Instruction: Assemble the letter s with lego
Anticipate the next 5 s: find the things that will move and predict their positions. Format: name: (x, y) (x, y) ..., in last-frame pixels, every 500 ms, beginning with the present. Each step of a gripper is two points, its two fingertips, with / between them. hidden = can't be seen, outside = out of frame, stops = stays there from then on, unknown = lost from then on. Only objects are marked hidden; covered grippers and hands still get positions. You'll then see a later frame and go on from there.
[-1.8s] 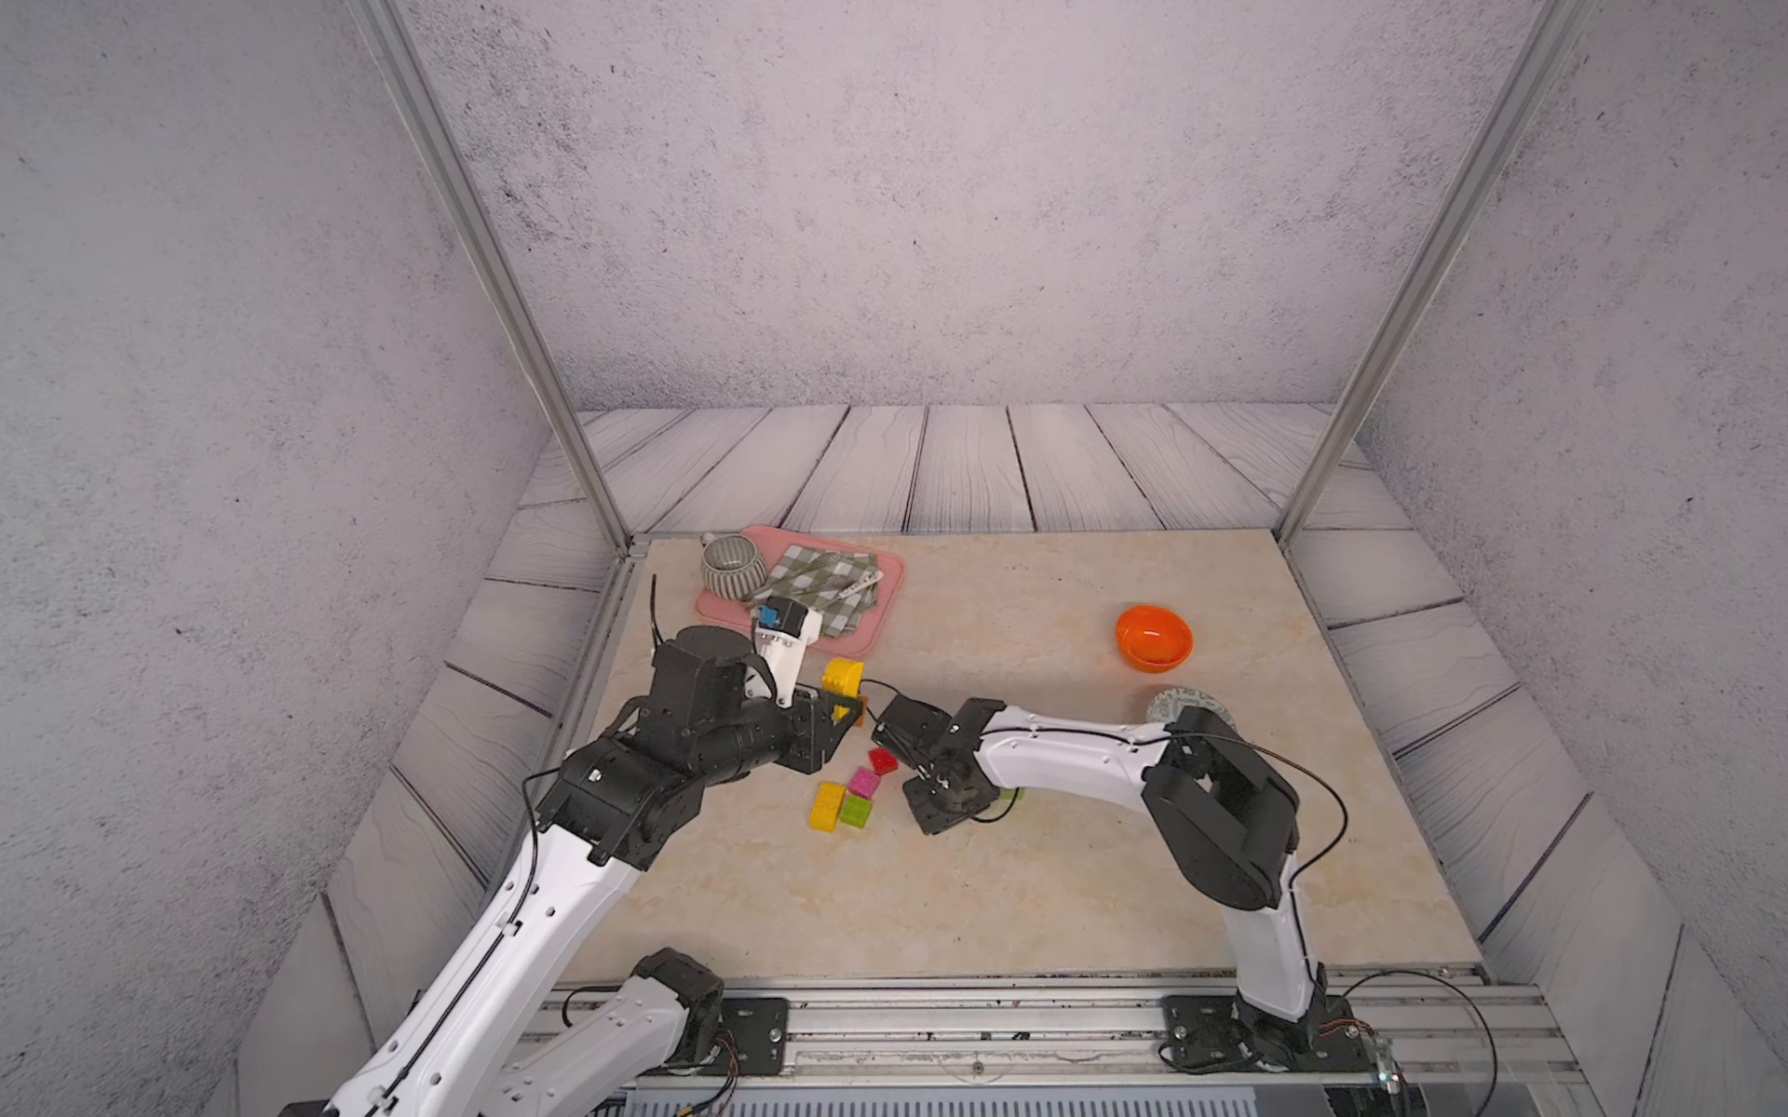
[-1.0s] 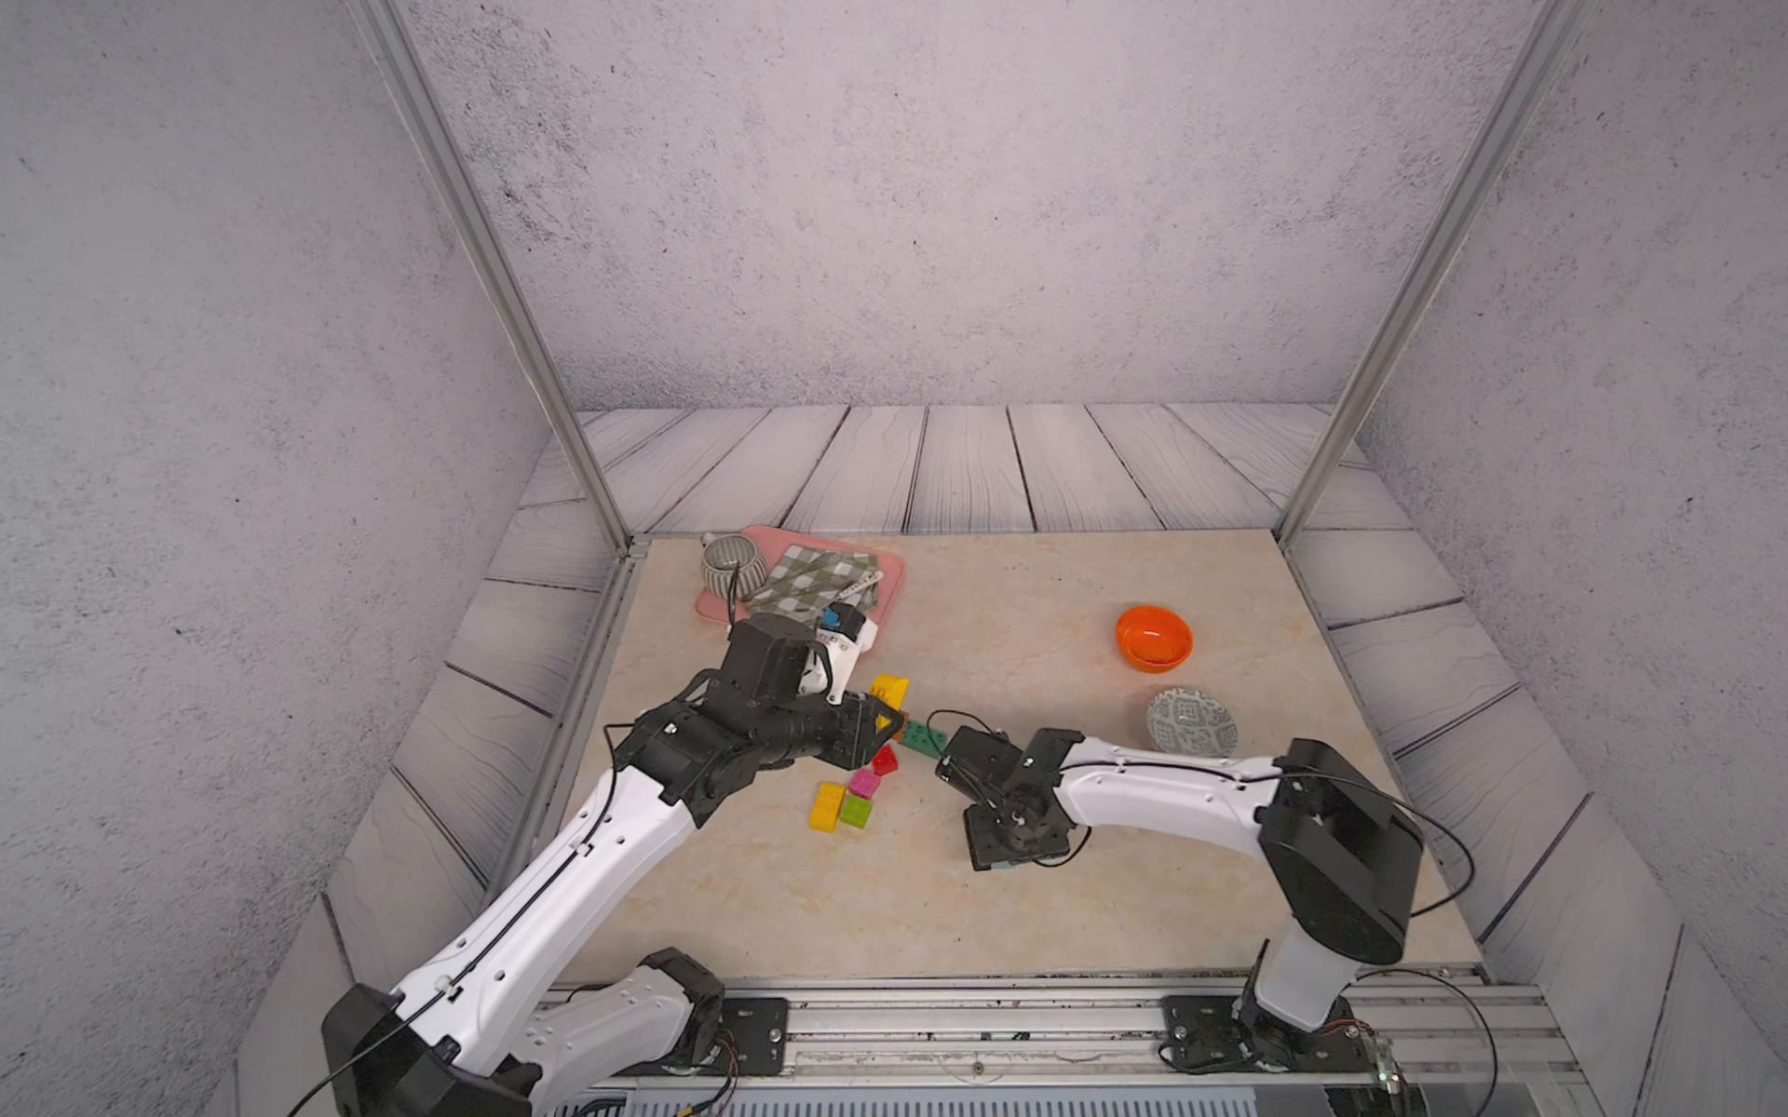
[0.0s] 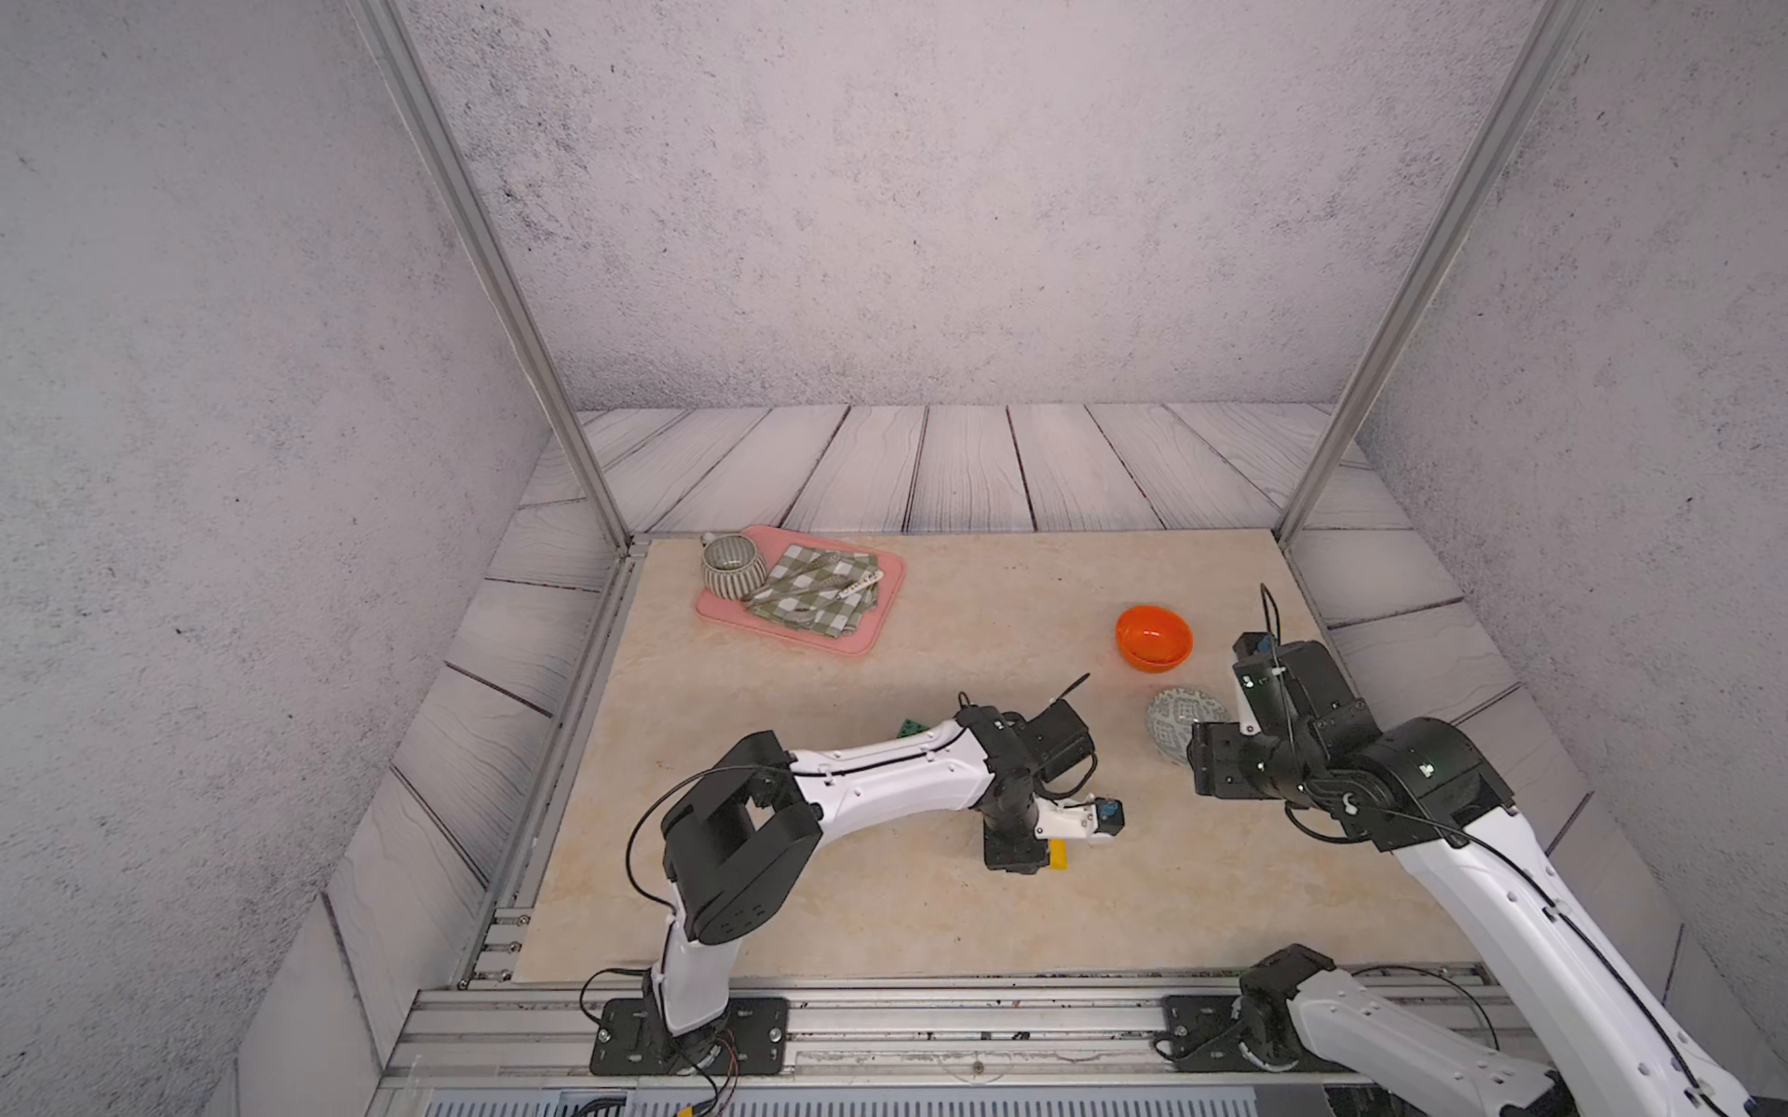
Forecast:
yellow lego brick with brown piece: (1045, 849) (1037, 835) (1031, 804) (1017, 799) (1003, 813) (1005, 811) (1001, 816) stops
robot's left gripper: (1029, 844)/(1030, 872) (1018, 829)/(1019, 856) (1012, 796)/(1017, 823) (998, 794)/(1008, 820) (986, 809)/(996, 834) (989, 806)/(1000, 831) (984, 813)/(994, 838) stops

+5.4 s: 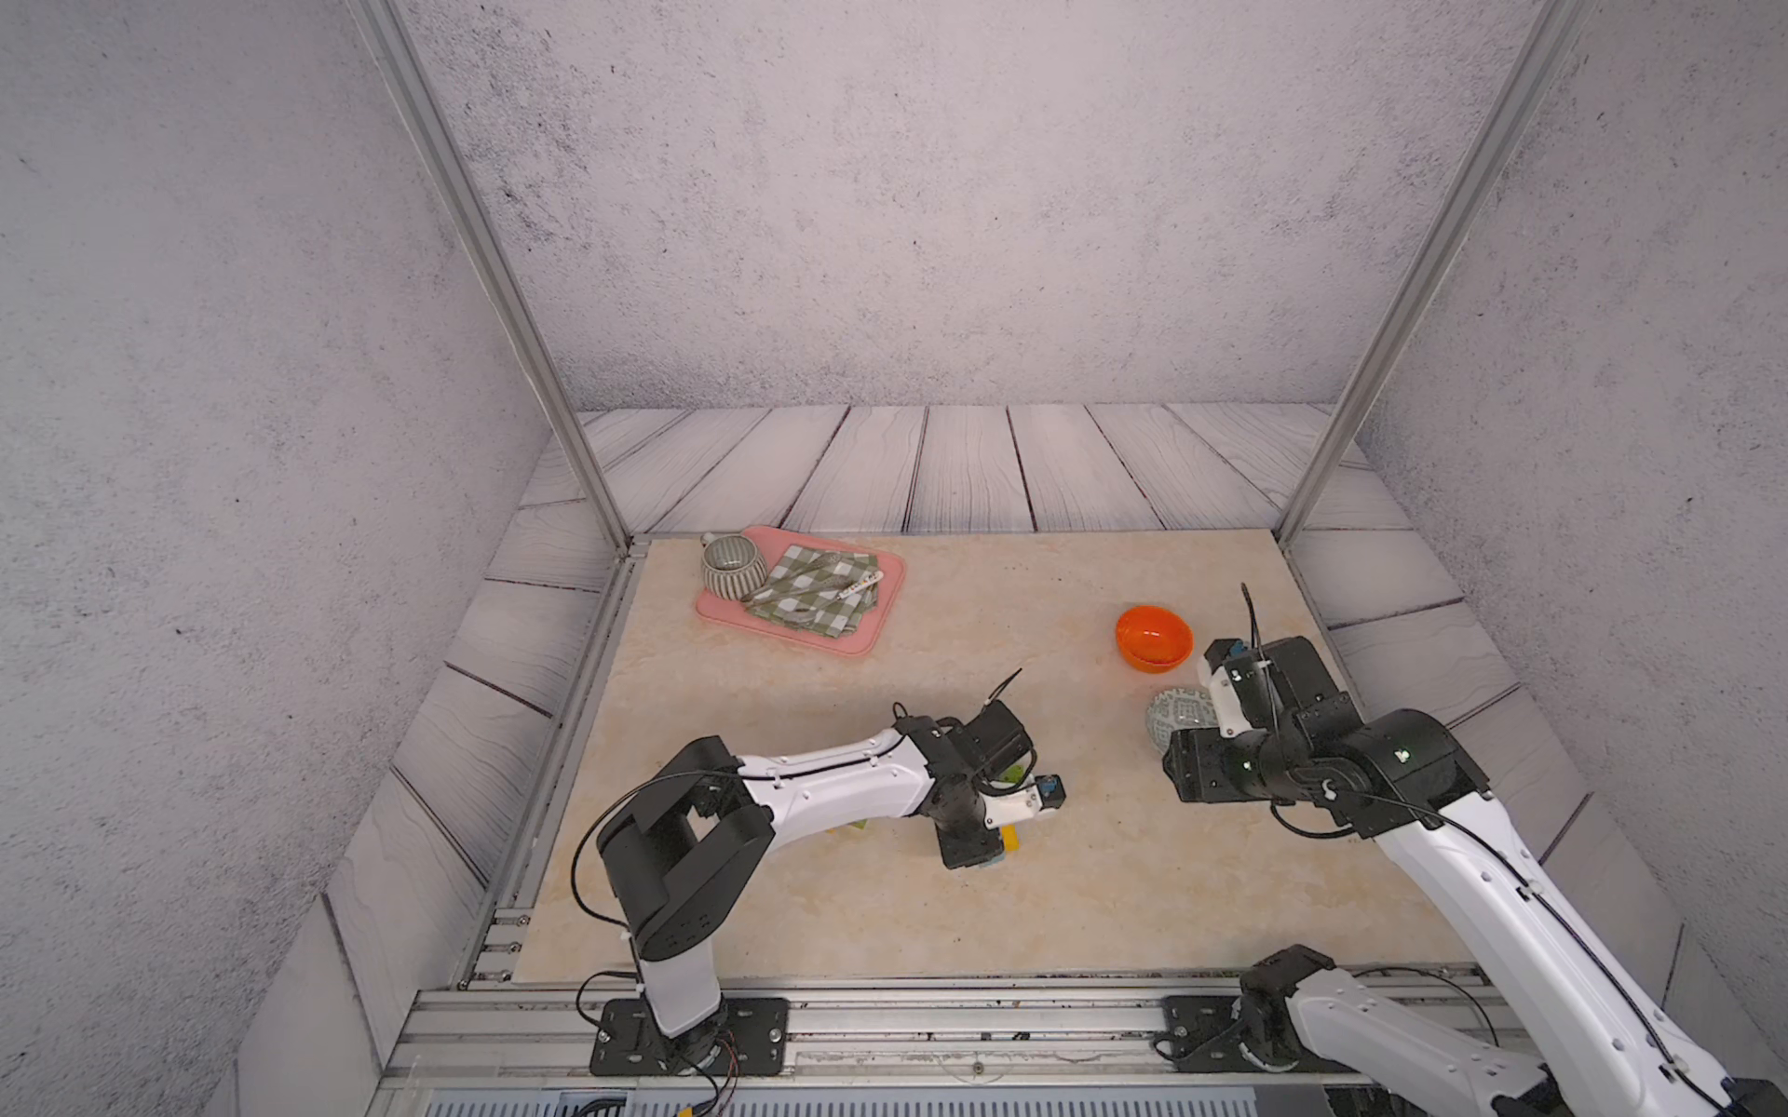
yellow lego brick with brown piece: (997, 835) (1000, 835) (1013, 833) (1026, 831) (1037, 831) (1027, 830) (1025, 829) (1033, 829) (1040, 830) (1033, 843) (1015, 858)
small light blue lego brick: (992, 849) (992, 849) (1003, 847) (1014, 845) (1023, 843) (1020, 843) (1020, 843) (1028, 843) (1035, 844) (1027, 857) (1009, 872)
robot's left gripper: (979, 832)/(986, 859) (981, 833)/(989, 859) (988, 832)/(998, 857) (1009, 822)/(1019, 847) (1023, 822)/(1028, 849) (1013, 824)/(1016, 851) (1012, 820)/(1015, 847) (1021, 823)/(1024, 849) (1025, 825)/(1027, 852) (1018, 836)/(1020, 863) (991, 856)/(994, 883)

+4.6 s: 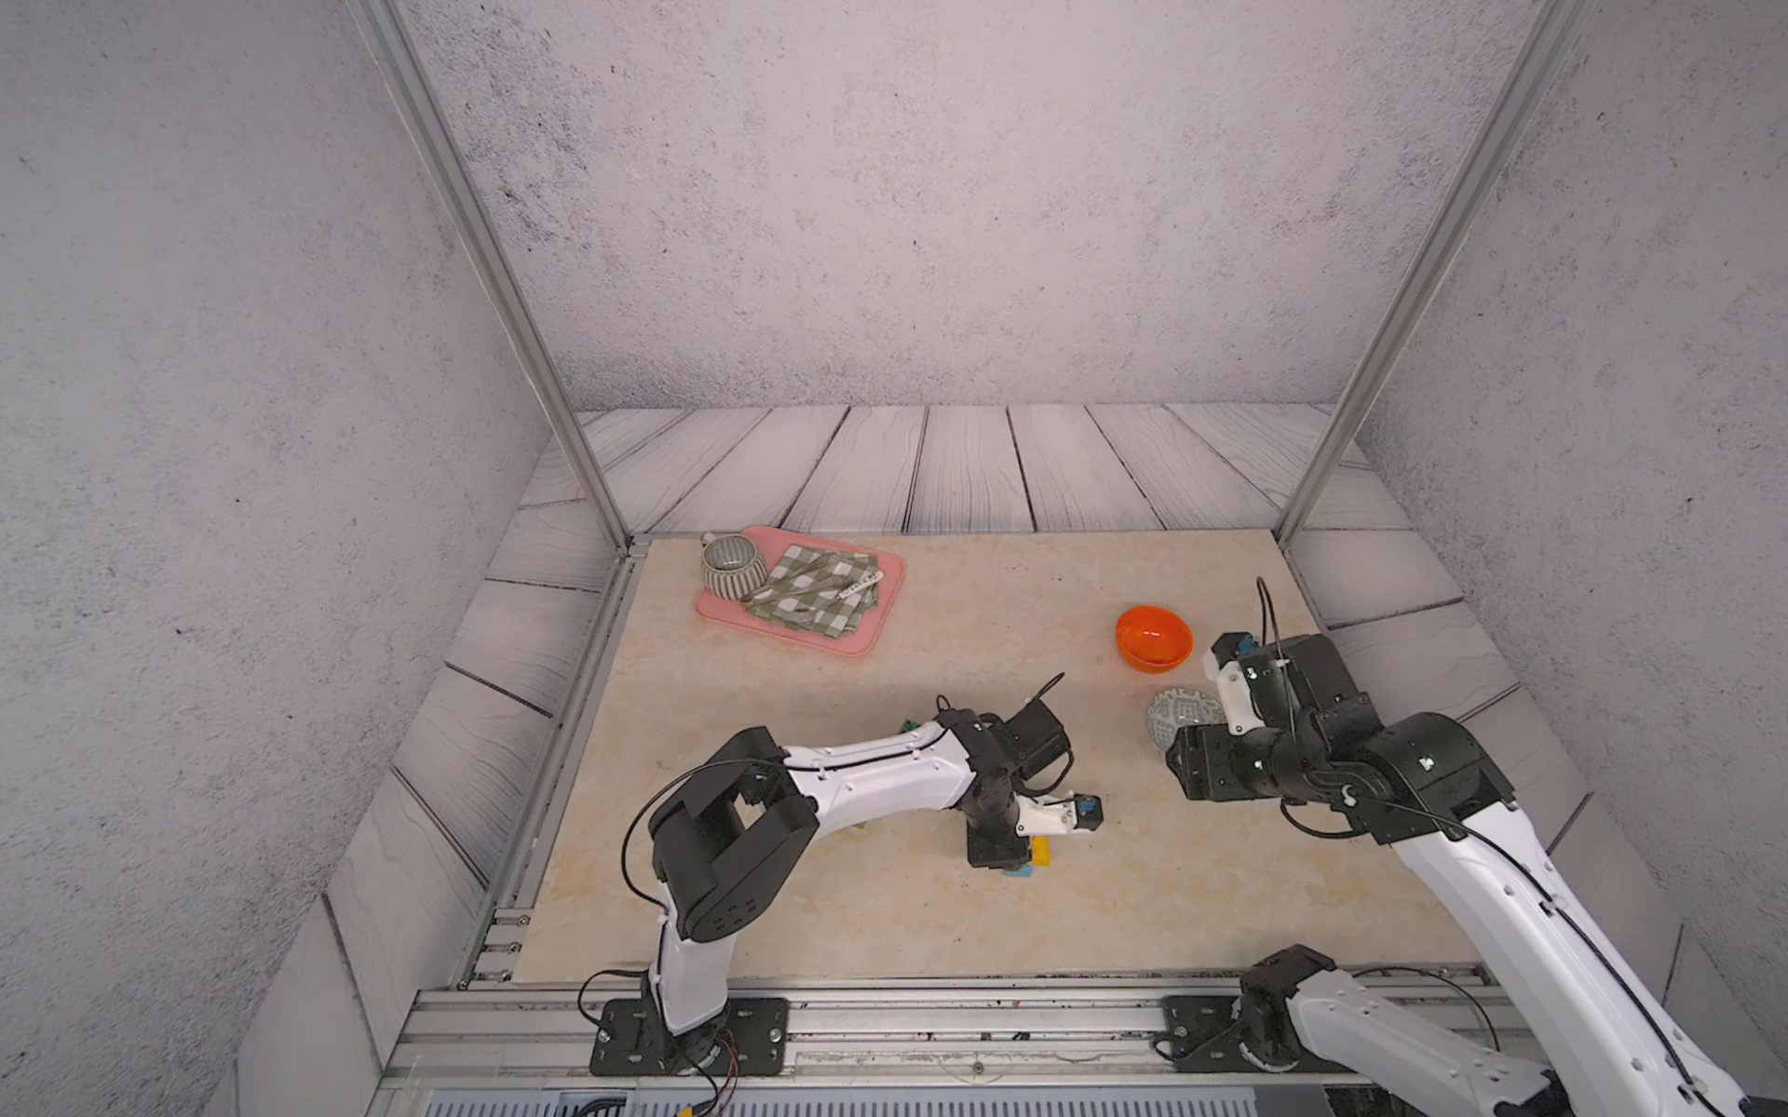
robot's left gripper: (1013, 841)/(1015, 867) (995, 856)/(998, 883) (1004, 854)/(1008, 881) (1010, 854)/(1013, 882) (1015, 847)/(1018, 875) (990, 844)/(995, 891) (992, 792)/(1005, 873) (857, 655)/(920, 718) (841, 676)/(905, 728) stops
robot's right gripper: (1172, 757)/(1233, 754) (1173, 757)/(1235, 754) (1172, 757)/(1234, 754) (1172, 757)/(1234, 754) (1168, 754)/(1230, 750) (1169, 752)/(1230, 748) (1153, 734)/(1212, 723) (1051, 838)/(1072, 786) (1032, 875)/(1042, 806) (1027, 889)/(1036, 826) (1020, 880)/(1028, 827)

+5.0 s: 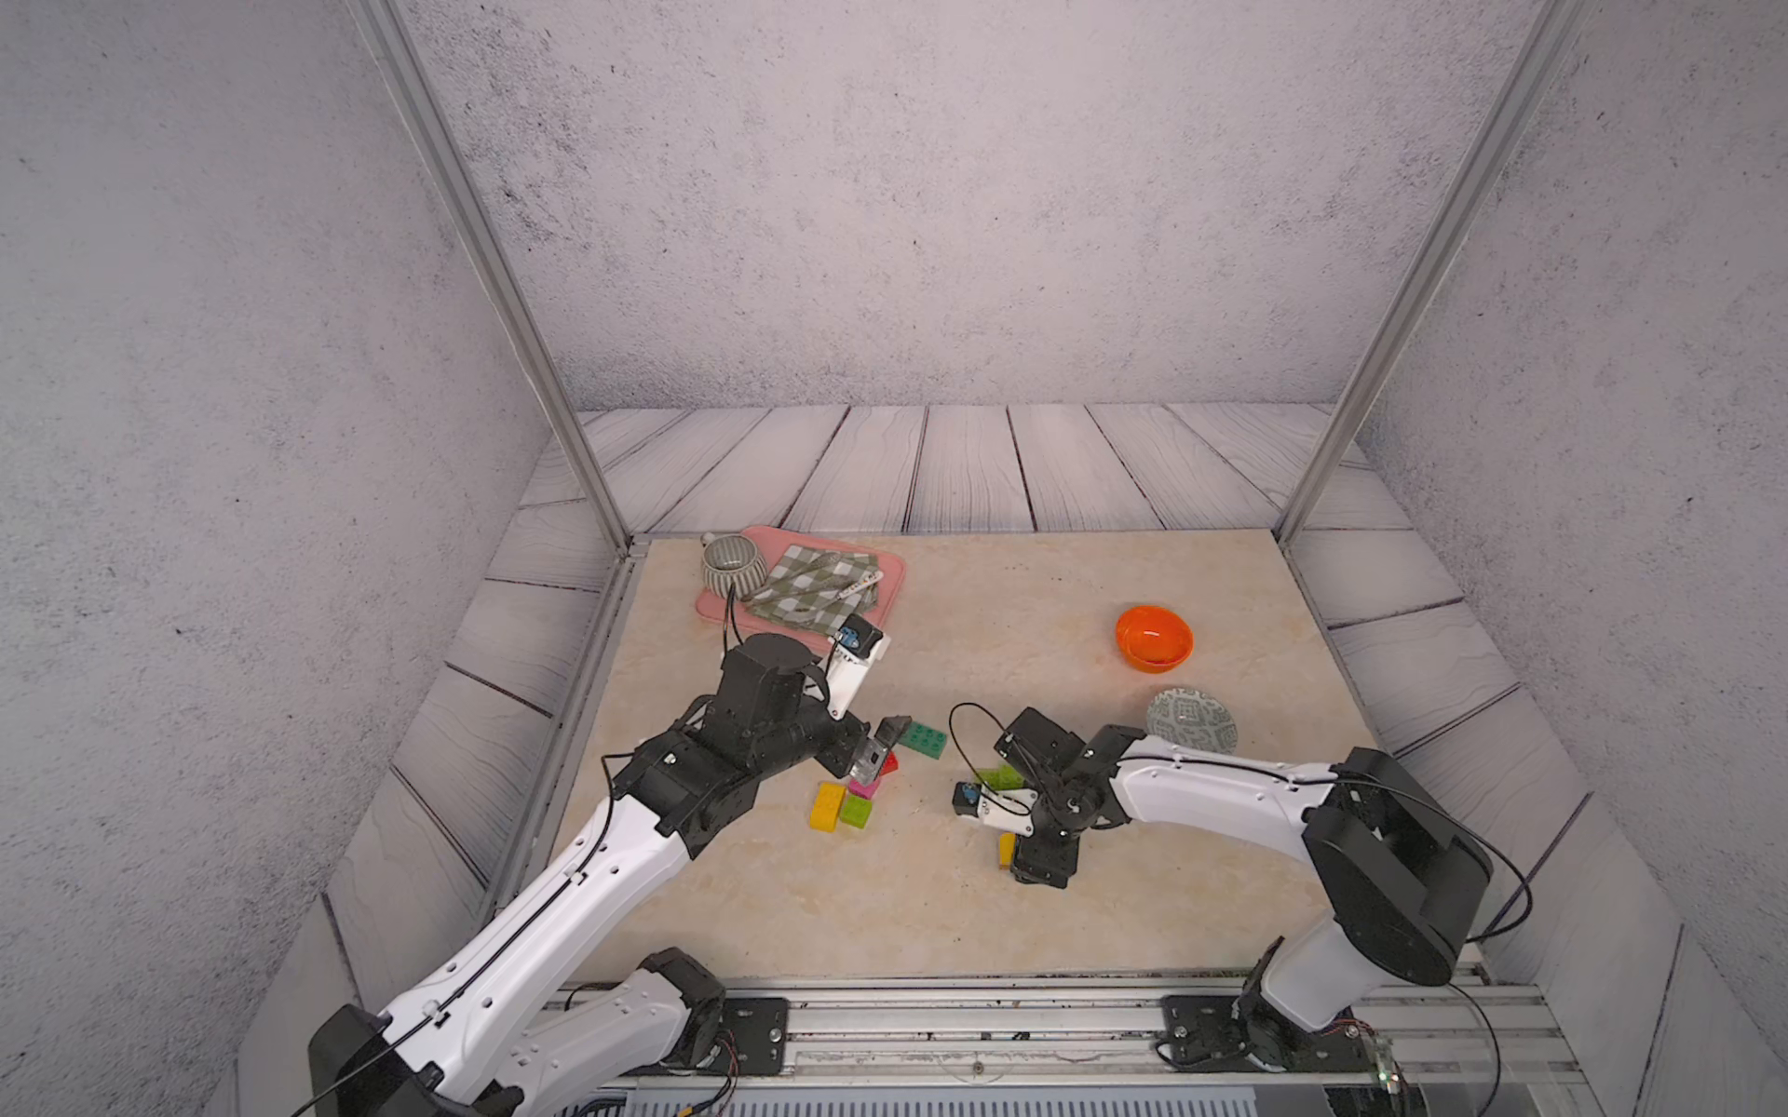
yellow lego brick with brown piece: (1023, 849) (1023, 849) (1023, 843) hidden hidden (1020, 841) (1020, 841) (1018, 825) (1015, 805) (1009, 780) (1003, 754)
robot's right gripper: (1020, 880)/(1028, 827) (1023, 873)/(1028, 838) (1010, 834)/(1013, 803) (1018, 844)/(1021, 789) (1009, 872)/(1025, 814) (1013, 878)/(1029, 831) (1014, 876)/(1026, 841) (1017, 872)/(1025, 849) (1002, 793)/(1003, 766) (1005, 777)/(1002, 752) (1001, 775)/(997, 751)

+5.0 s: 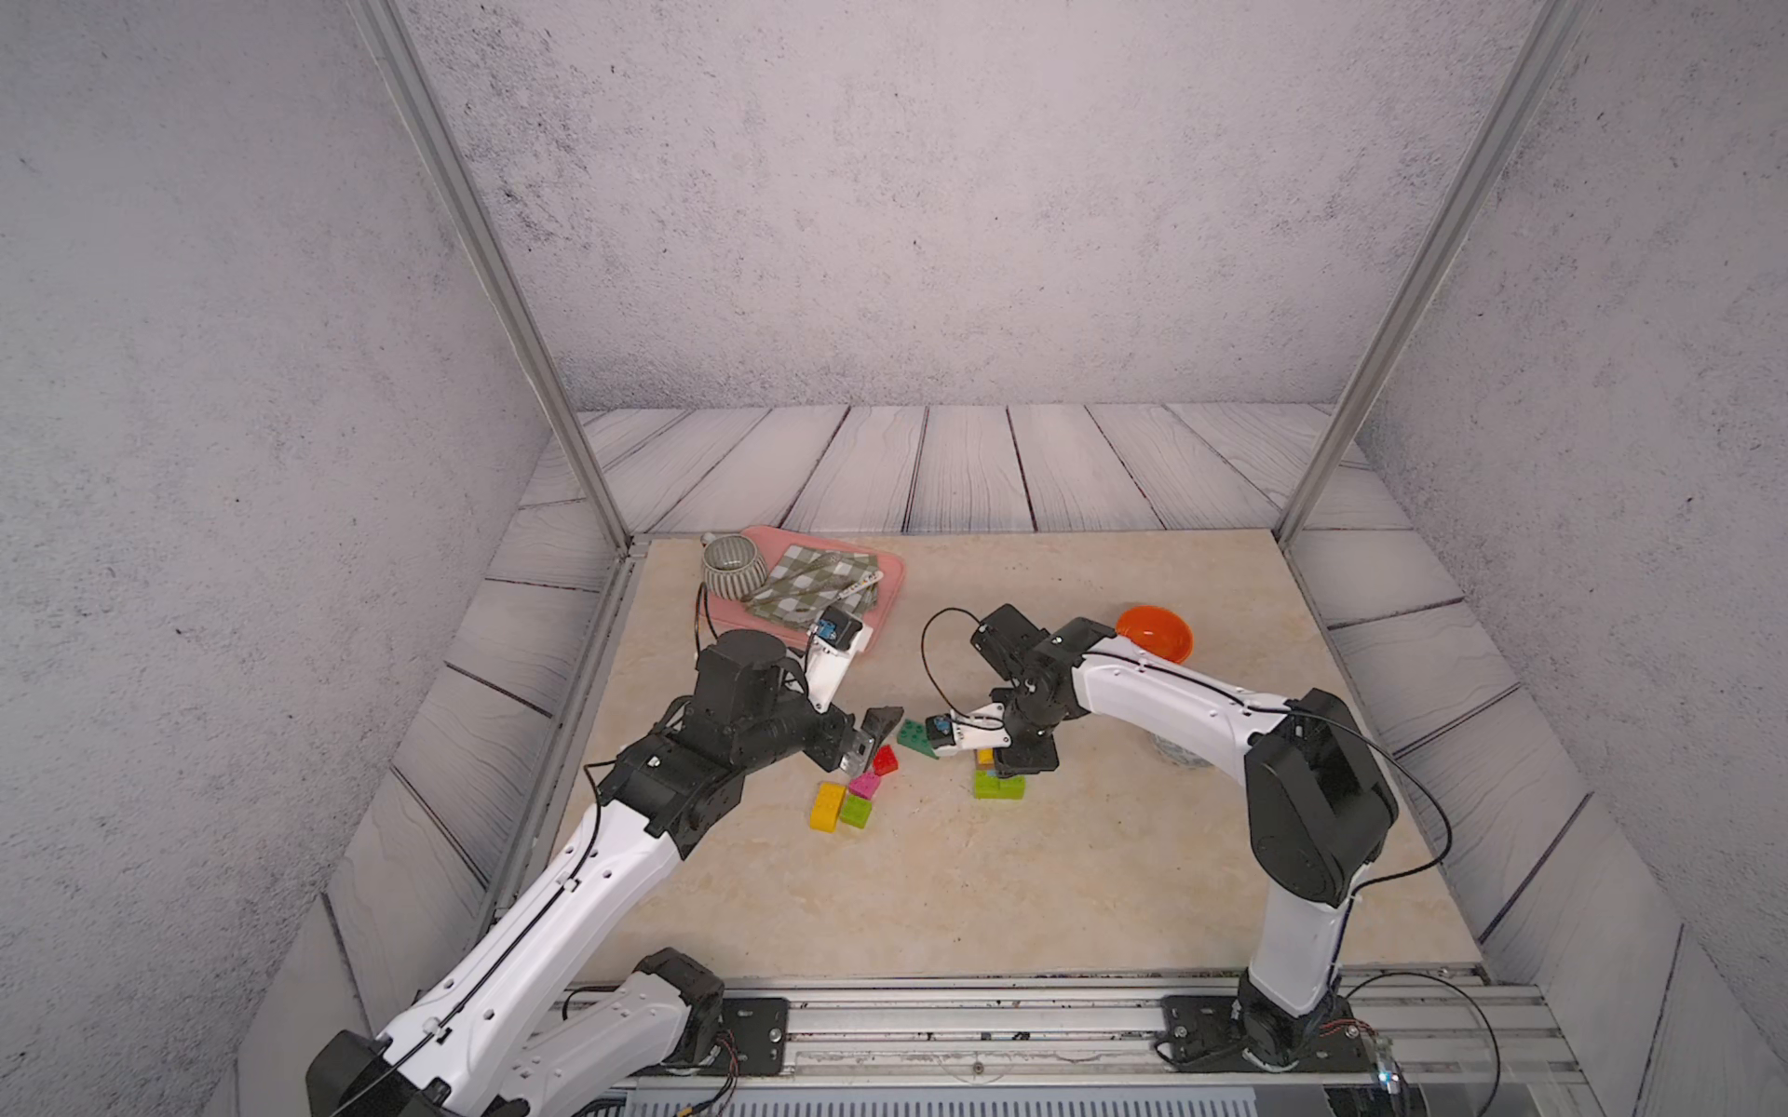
robot's right gripper: (1001, 775)/(997, 751) (1006, 776)/(1003, 753) (1005, 776)/(1004, 752) (1006, 782)/(1004, 758) (1002, 785)/(1000, 761) (1004, 783)/(1002, 760) (1004, 784)/(1003, 760) (1004, 783)/(1003, 759) (1008, 783)/(1006, 751) (1004, 782)/(1004, 724) (1026, 741)/(1049, 668)

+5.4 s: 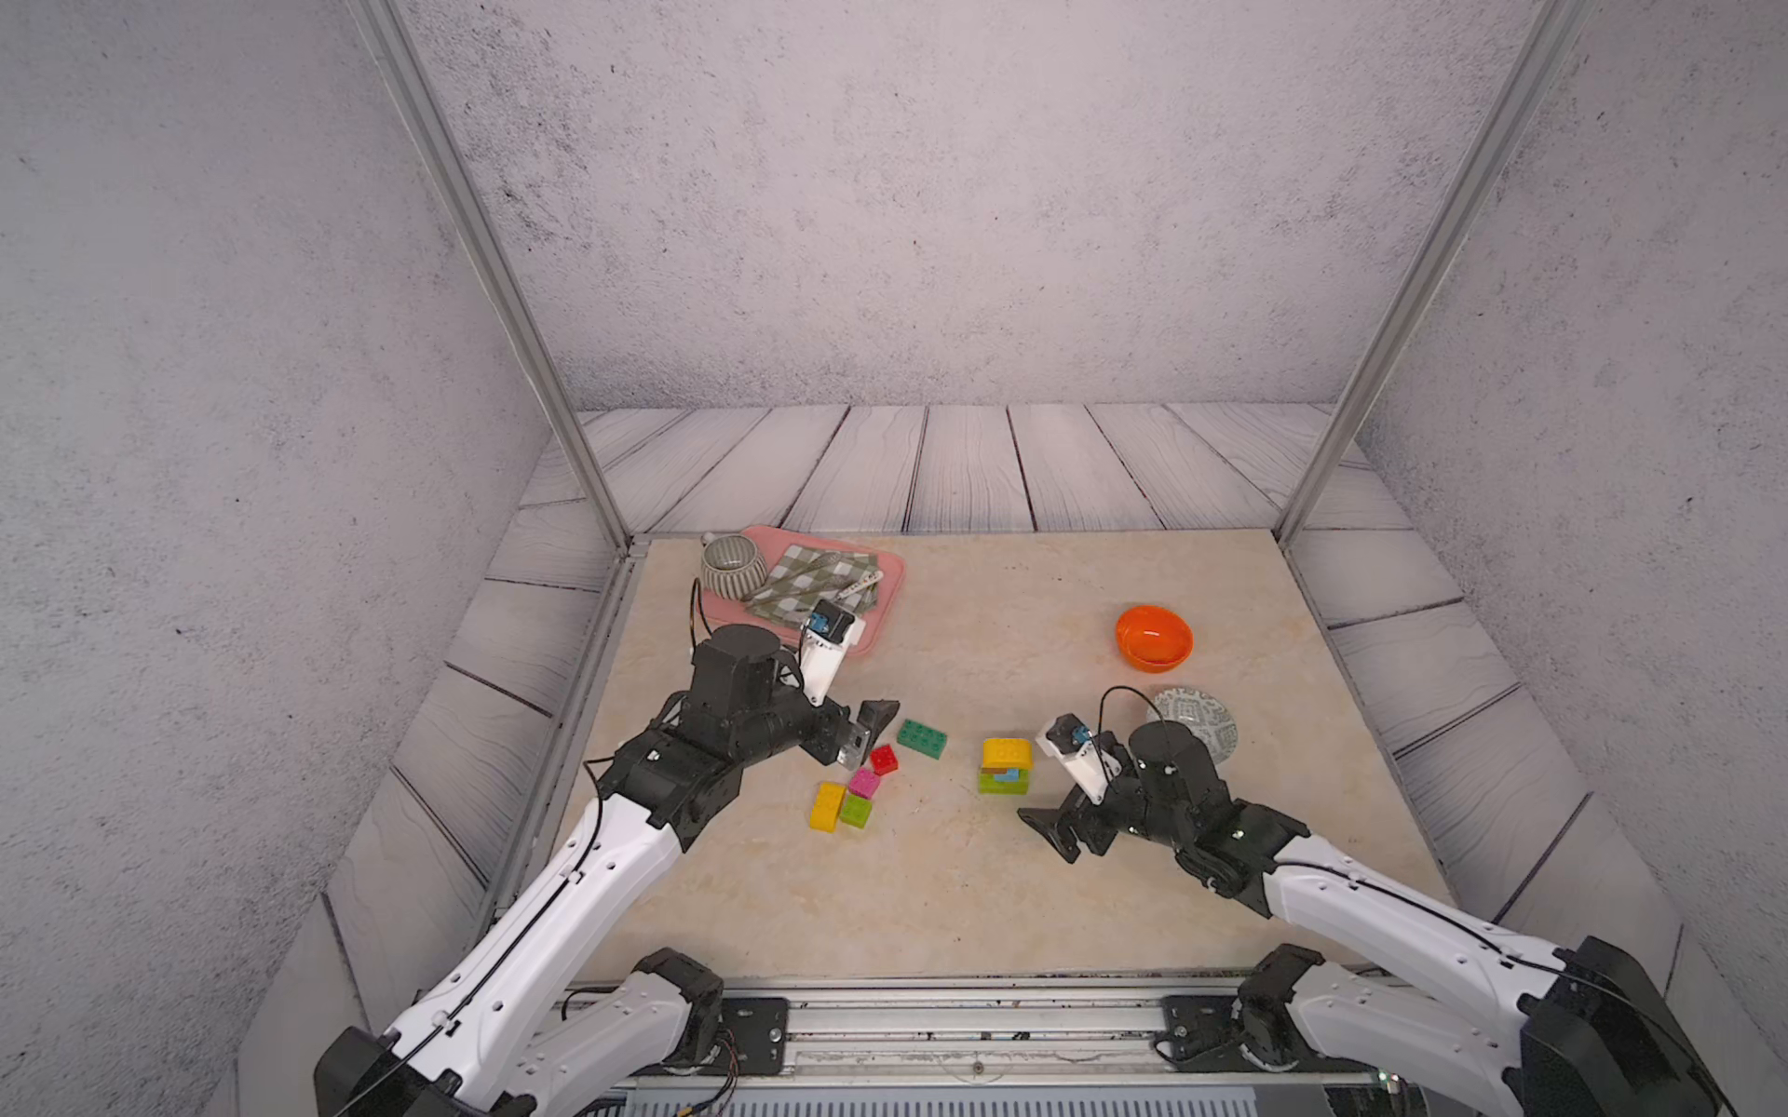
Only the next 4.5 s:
yellow lego brick with brown piece: (1006, 754) (1006, 754) (1006, 754) (1006, 754) (997, 765) (997, 765) (992, 754) (981, 743) (981, 698) (986, 707)
small light blue lego brick: (1009, 774) (1009, 774) (1009, 774) (1009, 774) (1000, 782) (1000, 782) (992, 774) (981, 774) (978, 726) (986, 732)
long lime green lego brick: (1003, 782) (1003, 782) (1003, 782) (1003, 782) (995, 793) (995, 793) (983, 785) (969, 801) (975, 757) (986, 760)
robot's right gripper: (1021, 811)/(1062, 754) (1009, 828)/(1052, 780) (990, 800)/(1034, 751) (979, 810)/(1012, 762) (989, 827)/(1019, 784) (991, 806)/(1007, 784) (986, 793)/(997, 772) (978, 802)/(984, 790) (979, 753)/(984, 756) (986, 754)/(994, 761)

